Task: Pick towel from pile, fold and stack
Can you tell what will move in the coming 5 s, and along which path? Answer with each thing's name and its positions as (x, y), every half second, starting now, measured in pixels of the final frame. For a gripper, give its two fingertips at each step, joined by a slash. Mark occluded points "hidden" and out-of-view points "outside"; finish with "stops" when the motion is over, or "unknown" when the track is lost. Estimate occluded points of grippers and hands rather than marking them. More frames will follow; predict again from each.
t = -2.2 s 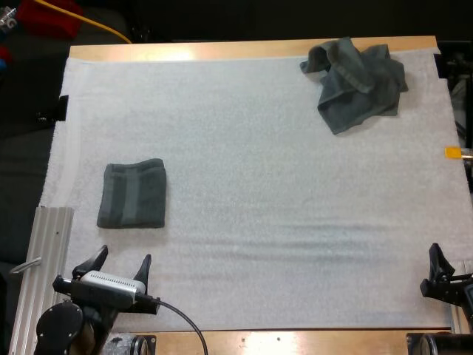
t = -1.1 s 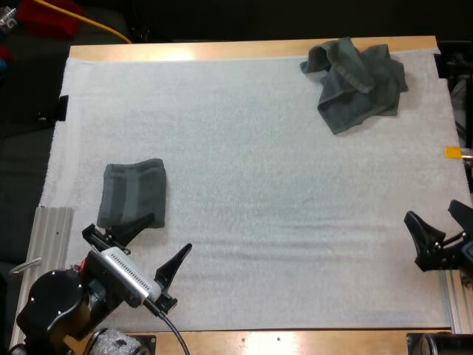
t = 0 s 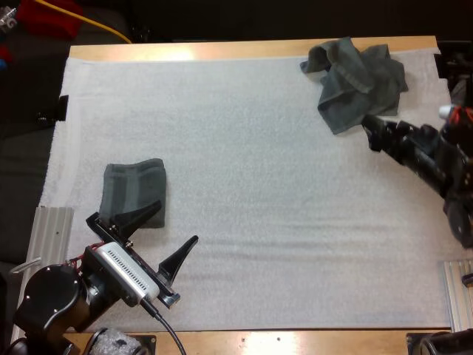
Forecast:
dark grey towel: (345, 84) (345, 84) (345, 84) (345, 84) (345, 84) (345, 83) (345, 83) (345, 83) (347, 85) (345, 102) (315, 141)
robot's right gripper: (368, 120)/(406, 116) (361, 82)/(393, 94) (362, 68)/(387, 88) (370, 67)/(388, 90) (364, 64)/(380, 86) (360, 68)/(377, 90) (366, 79)/(369, 84) (363, 82)/(364, 82) (357, 59)/(358, 59) (352, 52)/(353, 52) (292, 98)/(293, 98)

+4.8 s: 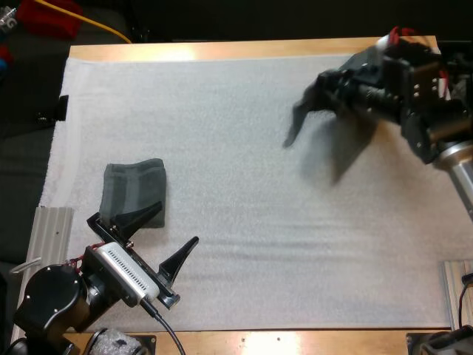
dark grey towel: (336, 121) (284, 170) (263, 192) (268, 199) (279, 206) (287, 213) (290, 220) (291, 225) stops
robot's left gripper: (160, 210)/(192, 240) (160, 210)/(192, 240) (160, 210)/(192, 240) (160, 210)/(192, 240) (160, 210)/(192, 240) (160, 210)/(192, 240) (160, 210)/(192, 240) (162, 213)/(193, 243) (176, 243)/(201, 273) (180, 257)/(203, 286) (179, 266)/(201, 293)
robot's right gripper: (323, 77)/(324, 77) (253, 131)/(254, 130) (251, 175)/(252, 174) (289, 226)/(290, 226) (323, 241)/(324, 241) (325, 237)/(326, 236) (311, 224)/(344, 201) (294, 188)/(329, 168) (281, 167)/(313, 153) (277, 167)/(308, 160) (282, 164)/(309, 159)

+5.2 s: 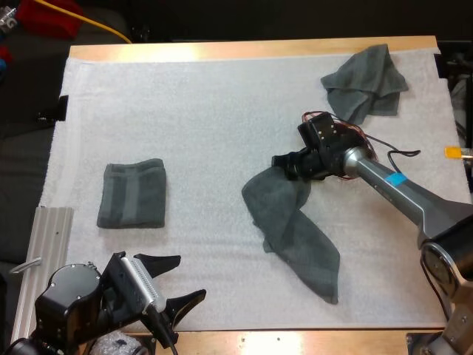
dark grey towel: (291, 225) (290, 226) (287, 220) (284, 181) (274, 141) (249, 143) (269, 186) (287, 170) (305, 154) stops
robot's left gripper: (179, 266)/(201, 293) (179, 265)/(201, 293) (179, 265)/(201, 293) (179, 265)/(201, 293) (178, 258)/(202, 286) (178, 258)/(202, 286) (177, 257)/(201, 285) (176, 255)/(200, 283) (176, 255)/(200, 283) (171, 250)/(197, 276) (191, 224)/(218, 244)
robot's right gripper: (290, 169)/(307, 166) (290, 173)/(291, 173) (288, 153)/(288, 153) (272, 85)/(272, 85) (259, 63)/(259, 63) (260, 95)/(260, 95) (278, 168)/(278, 167) (334, 132)/(335, 132) (362, 103)/(363, 103) (346, 120)/(384, 108) (349, 130)/(390, 119)

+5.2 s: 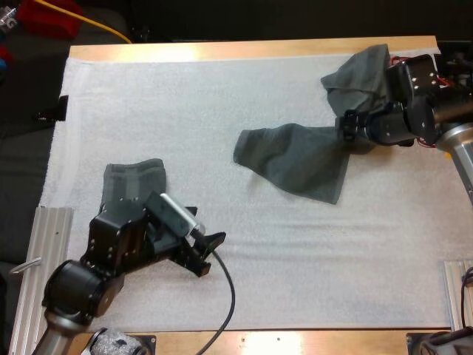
dark grey towel: (308, 156) (308, 156) (308, 156) (308, 156) (308, 156) (311, 160) (315, 166) (319, 171) (320, 185) stops
robot's left gripper: (199, 212)/(225, 231) (202, 206)/(228, 224) (184, 197)/(216, 211) (183, 197)/(214, 211) (182, 199)/(214, 213) (182, 199)/(214, 213) (183, 199)/(215, 213) (211, 196)/(238, 209) (220, 202)/(246, 212) (230, 194)/(256, 201) (239, 194)/(263, 198)
robot's right gripper: (344, 134)/(384, 126) (351, 177)/(383, 174) (338, 204)/(365, 210) (334, 197)/(356, 210) (326, 190)/(344, 205) (326, 189)/(339, 200) (334, 198)/(335, 198) (338, 227)/(339, 228) (343, 244)/(344, 244) stops

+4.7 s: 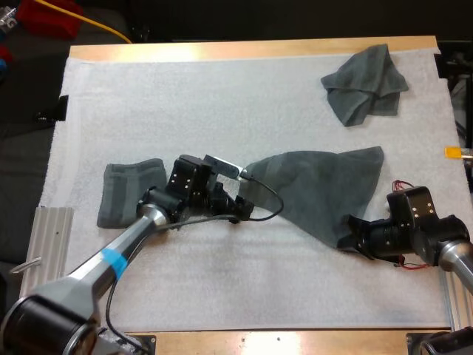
dark grey towel: (321, 188) (321, 188) (321, 188) (314, 186) (301, 188) (286, 192) (276, 216) (272, 248) (267, 248) (267, 238) (269, 230)
robot's left gripper: (233, 195)/(258, 200) (248, 189)/(271, 193) (252, 196)/(264, 197) (254, 192)/(254, 192) (237, 178)/(238, 178) (217, 179)/(218, 179) (204, 219)/(205, 220) (198, 254)/(198, 254) (199, 232)/(200, 232) (215, 215)/(216, 215) (231, 211)/(231, 211)
robot's right gripper: (344, 243)/(345, 243) (345, 242)/(346, 242) (345, 241)/(347, 241) (344, 228)/(345, 229) (340, 178)/(341, 178) (350, 166)/(351, 166) (347, 206)/(348, 206) (343, 246)/(344, 245) (317, 225)/(319, 225) (313, 192)/(314, 192) (316, 171)/(317, 171)

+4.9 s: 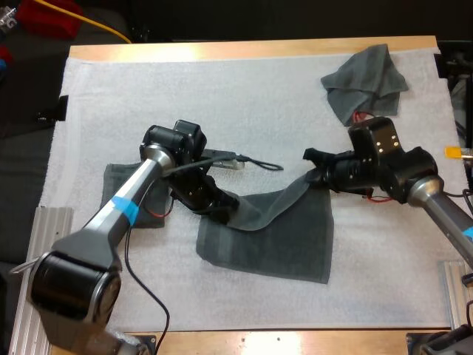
dark grey towel: (269, 231) (268, 226) (268, 217) (268, 214) (269, 211) stops
robot's left gripper: (230, 213)/(231, 213) (237, 189)/(237, 189) (241, 163)/(242, 163) (235, 154)/(254, 142) (225, 151)/(247, 144) (198, 164)/(225, 164) (181, 196)/(210, 199) (159, 225)/(191, 229) (145, 256)/(179, 262) stops
robot's right gripper: (313, 173)/(315, 174) (313, 164)/(314, 164) (321, 150)/(322, 150) (309, 132)/(323, 141) (315, 143)/(335, 146) (330, 159)/(354, 159) (348, 179)/(372, 178) (368, 222)/(393, 219) (381, 245)/(407, 241) (369, 261)/(393, 260) (350, 261)/(369, 266)

